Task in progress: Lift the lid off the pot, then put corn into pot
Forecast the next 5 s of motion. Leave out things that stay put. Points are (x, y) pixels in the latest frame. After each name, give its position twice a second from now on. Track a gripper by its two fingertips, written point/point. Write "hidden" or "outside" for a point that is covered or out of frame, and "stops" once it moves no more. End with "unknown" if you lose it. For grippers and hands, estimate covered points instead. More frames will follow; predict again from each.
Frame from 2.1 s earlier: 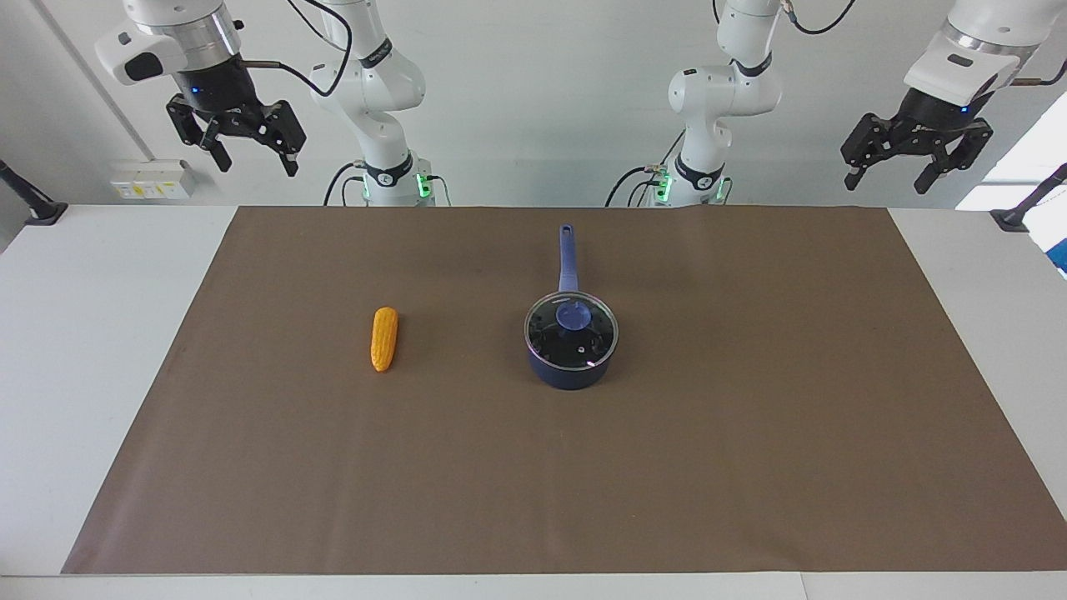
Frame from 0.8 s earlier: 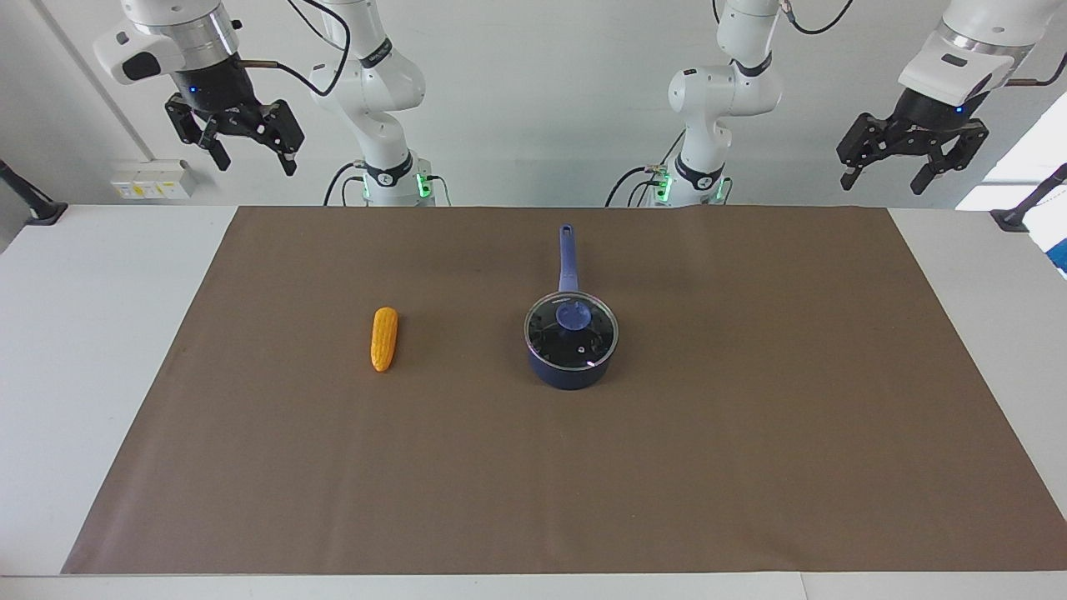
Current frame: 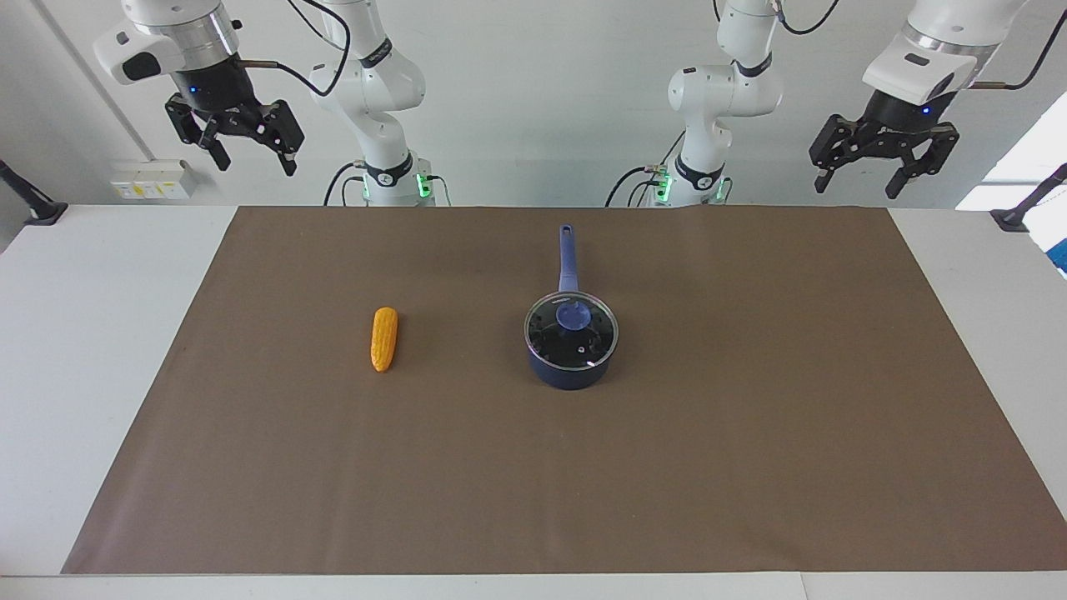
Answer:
glass lid with blue knob: (572, 328) (572, 328) (572, 328) (572, 328) (572, 328) (572, 328) (572, 328) (574, 328) (574, 328) (591, 311) (660, 309)
robot's left gripper: (826, 188)/(892, 193) (730, 214)/(793, 219) (634, 251)/(691, 254) (577, 279)/(629, 280) (557, 310)/(606, 309) (556, 318)/(604, 315) (555, 319)/(602, 316) (559, 321)/(591, 318) (559, 319)/(592, 317) (574, 297)/(609, 294) (647, 293)/(683, 287)

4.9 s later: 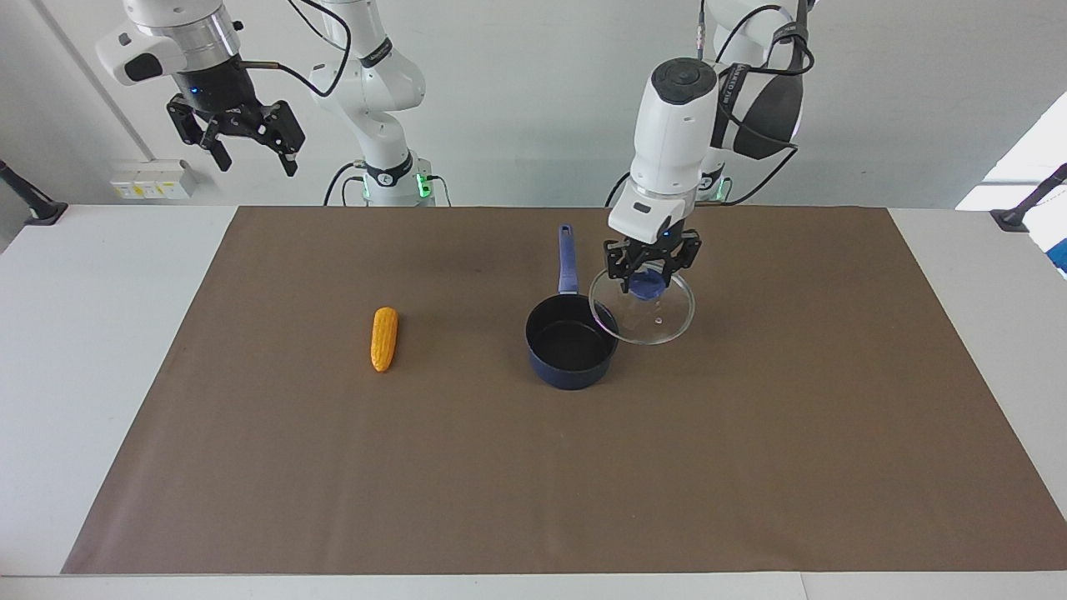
glass lid with blue knob: (642, 303) (712, 325) (772, 333) (779, 344) stops
yellow corn cob: (383, 338) (383, 338) (383, 338) (383, 338) (383, 338) (383, 338) (384, 339) (386, 338) (403, 325) (469, 306) (521, 297)
robot's left gripper: (627, 290)/(663, 285) (698, 313)/(732, 306) (765, 321)/(799, 317) (772, 331)/(805, 331) (770, 342)/(802, 341) (771, 344)/(802, 344) (769, 343)/(799, 343) (763, 340)/(808, 341) (778, 344)/(826, 345) (823, 309)/(880, 310) (839, 236)/(901, 239)
robot's right gripper: (229, 167)/(290, 172) (253, 204)/(314, 207) (308, 277)/(363, 279) (341, 330)/(391, 331) (355, 336)/(400, 337) (361, 343)/(405, 343) (377, 343)/(399, 343) (379, 344)/(398, 344) (390, 326)/(411, 326) (456, 310)/(479, 310) (513, 297)/(536, 297)

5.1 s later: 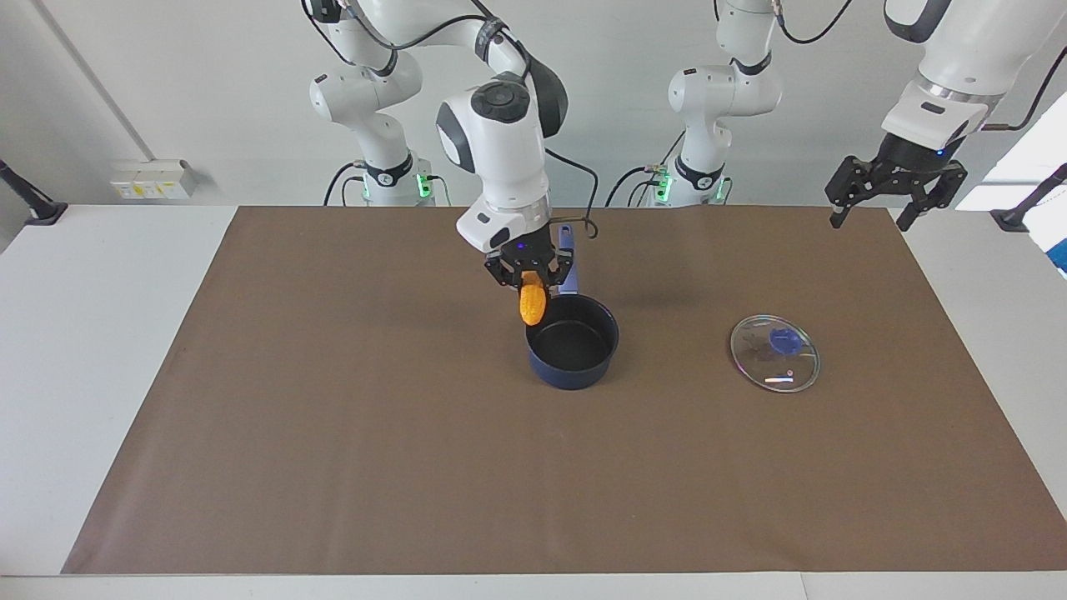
yellow corn cob: (532, 295) (564, 316) (568, 331) (571, 335) (568, 337) stops
robot's left gripper: (840, 222)/(902, 224) (843, 194)/(906, 196) (846, 186)/(910, 188) stops
robot's right gripper: (525, 298)/(548, 298) (555, 316)/(575, 316) (560, 337)/(580, 338) (562, 337)/(581, 337) (558, 339)/(577, 340) (563, 340)/(582, 340) (560, 341)/(582, 341) (549, 335)/(595, 336) (540, 327)/(589, 327) (475, 296)/(530, 298) (380, 258)/(439, 260)

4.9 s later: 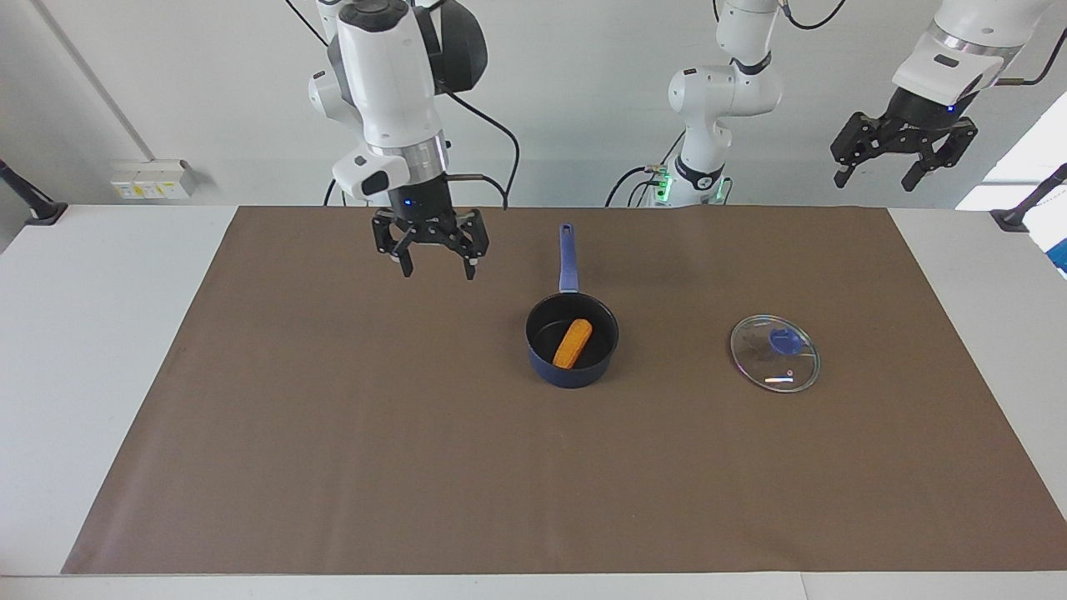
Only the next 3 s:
robot's right gripper: (407, 271)/(464, 274) (329, 230)/(388, 234) (259, 174)/(317, 180) (226, 144)/(284, 150) (245, 149)/(305, 152) stops

